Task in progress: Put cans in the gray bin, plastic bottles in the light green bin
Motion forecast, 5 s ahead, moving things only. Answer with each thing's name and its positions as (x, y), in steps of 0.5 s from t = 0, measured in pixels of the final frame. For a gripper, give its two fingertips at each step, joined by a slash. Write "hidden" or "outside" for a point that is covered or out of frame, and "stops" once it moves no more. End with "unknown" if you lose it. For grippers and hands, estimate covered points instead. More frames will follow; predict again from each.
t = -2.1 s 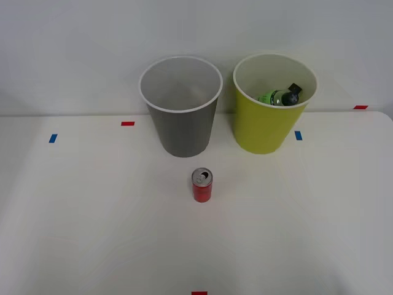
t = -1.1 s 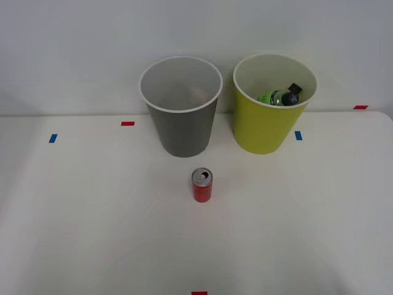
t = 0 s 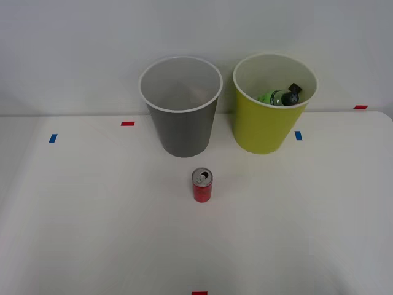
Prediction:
gripper with blue fingers: outside outside outside outside (294, 294)/(339, 272) (251, 249)/(293, 231) (210, 208)/(249, 192) (188, 187)/(225, 174) (183, 181)/(220, 169) stops

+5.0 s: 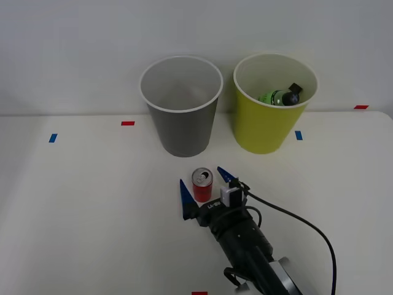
red soda can: (202, 185) (203, 185) (204, 184) (205, 184) (207, 185) (212, 174) (204, 126) (196, 78) (185, 47) (184, 40) (183, 48)
gripper with blue fingers: (181, 179)/(218, 167) (184, 179)/(217, 169) (187, 179)/(215, 170) (191, 178)/(214, 172) (197, 177)/(216, 172) (201, 164)/(221, 161) (194, 113)/(215, 112) (186, 62)/(209, 64) (174, 29)/(197, 33) (173, 24)/(195, 27) (169, 27)/(193, 29)

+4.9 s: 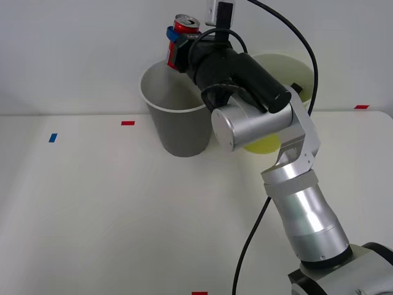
red soda can: (183, 43) (182, 78) (184, 112) hidden hidden hidden hidden hidden hidden hidden hidden
gripper with blue fingers: (170, 27)/(193, 29) (163, 25)/(196, 26) (156, 27)/(202, 29) (163, 30)/(208, 35) (169, 33)/(214, 41) (204, 75)/(249, 80) (249, 145)/(293, 145) (280, 201)/(325, 203) (305, 257)/(351, 259) (317, 290)/(367, 291) outside

